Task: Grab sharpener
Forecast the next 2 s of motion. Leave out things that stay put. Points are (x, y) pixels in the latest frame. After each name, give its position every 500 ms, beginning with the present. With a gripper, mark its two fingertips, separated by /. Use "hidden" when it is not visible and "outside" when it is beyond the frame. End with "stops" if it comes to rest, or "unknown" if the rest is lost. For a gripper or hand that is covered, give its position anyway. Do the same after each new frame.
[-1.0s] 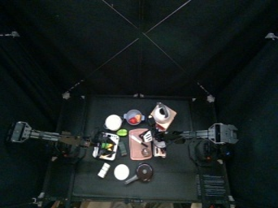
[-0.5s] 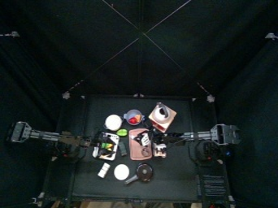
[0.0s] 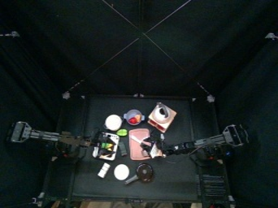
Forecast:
robot's right gripper: (141, 147)/(145, 140) (154, 157)/(158, 148) (161, 157)/(165, 149) (164, 159)/(168, 150) (163, 156)/(167, 148)

